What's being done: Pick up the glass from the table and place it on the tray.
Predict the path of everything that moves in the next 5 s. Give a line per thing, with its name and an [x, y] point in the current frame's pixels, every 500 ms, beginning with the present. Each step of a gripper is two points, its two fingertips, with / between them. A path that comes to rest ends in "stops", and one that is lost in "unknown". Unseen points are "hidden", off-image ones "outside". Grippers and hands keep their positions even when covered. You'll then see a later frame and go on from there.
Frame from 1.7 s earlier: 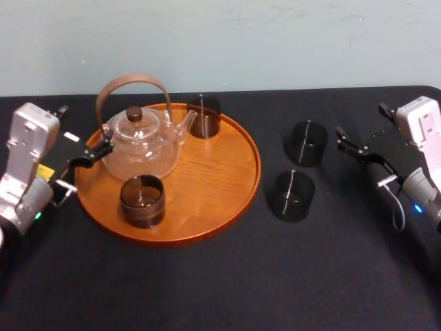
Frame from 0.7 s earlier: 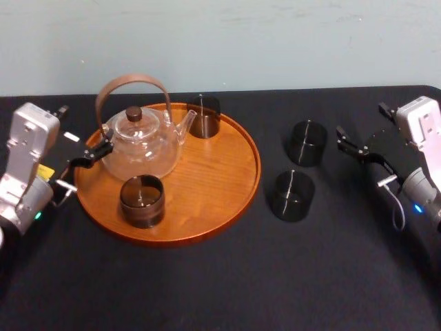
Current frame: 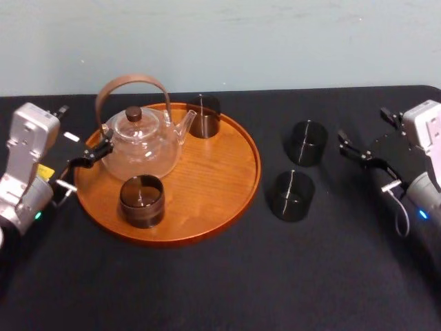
smoky dark glass: [293, 196] [293, 196] [293, 196] [293, 196] [293, 196] [293, 196] [293, 196] [293, 194] [294, 192] [287, 189] [283, 186]
robot's right gripper: [342, 136]/[382, 116] [335, 160]/[374, 135] [305, 191]/[341, 163] [283, 211]/[316, 181] [285, 212]/[319, 183] [288, 213]/[322, 186] [289, 220]/[321, 194] [286, 219]/[318, 194] [279, 208]/[310, 184] [266, 204]/[295, 180] [263, 203]/[293, 179]

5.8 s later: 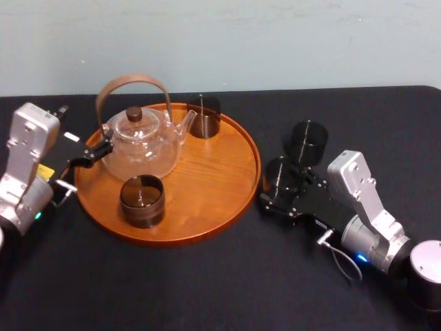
smoky dark glass: [282, 182] [269, 166] [243, 157] [225, 158] [217, 164] [212, 169] [207, 173] [203, 177] [200, 180] [201, 182] [202, 184]
robot's right gripper: [264, 197]/[291, 173] [250, 182]/[278, 157] [224, 173]/[251, 147] [206, 175]/[232, 149] [199, 180]/[225, 154] [196, 185]/[221, 159] [189, 191]/[214, 164] [185, 196]/[209, 169] stops

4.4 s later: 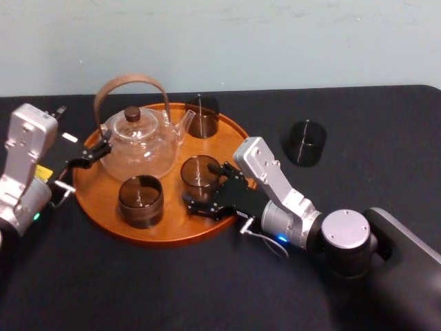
smoky dark glass: [201, 181] [202, 184] [202, 185] [205, 188] [207, 190] stops
round wooden tray: [167, 174] [167, 174] [167, 175] [169, 178] [172, 180] stops
robot's right gripper: [186, 197]/[210, 170] [185, 198]/[212, 169] [188, 205]/[213, 176] [194, 216]/[220, 187] [212, 221]/[238, 191] [235, 217]/[263, 188] [264, 203]/[294, 175] [284, 200]/[316, 176] [304, 188]/[337, 167] [311, 171]/[345, 152] [303, 157]/[336, 138]

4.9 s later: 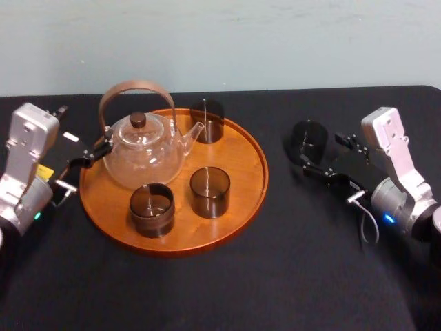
smoky dark glass: [307, 143] [307, 143] [308, 143] [307, 142] [305, 141] [306, 141] [304, 143] [305, 144] [304, 139] [289, 133] [273, 128]
robot's right gripper: [305, 160]/[337, 141] [299, 152]/[331, 133] [297, 149]/[329, 131] [290, 146]/[321, 128] [290, 145]/[319, 127] [291, 144]/[319, 128] [289, 146]/[317, 129] [289, 147]/[317, 130] [289, 143]/[318, 125] [277, 137]/[306, 116] [257, 134]/[285, 112]

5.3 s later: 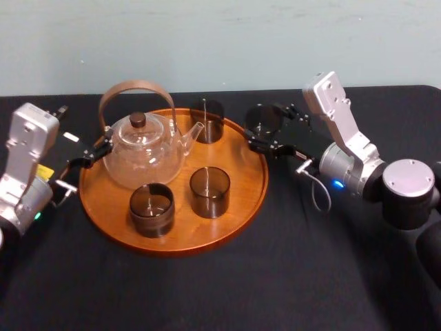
smoky dark glass: [263, 128] [251, 132] [244, 136] [239, 139] [233, 143] [231, 147] [231, 149] stops
robot's right gripper: [247, 134]/[275, 111] [235, 137]/[262, 115] [229, 142]/[255, 119] [223, 144]/[250, 122] [217, 148]/[242, 125] [216, 153]/[241, 130] [217, 155]/[242, 132] [216, 157]/[244, 132] [218, 156]/[245, 131] [223, 160]/[250, 136] [235, 171]/[262, 146]

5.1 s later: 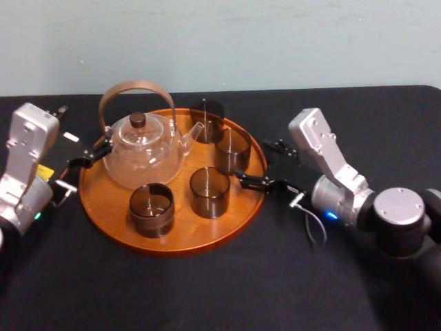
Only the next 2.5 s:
robot's right gripper: [238, 172]/[265, 147] [272, 165]/[303, 141] [313, 151]/[347, 129] [335, 142]/[372, 123] stops

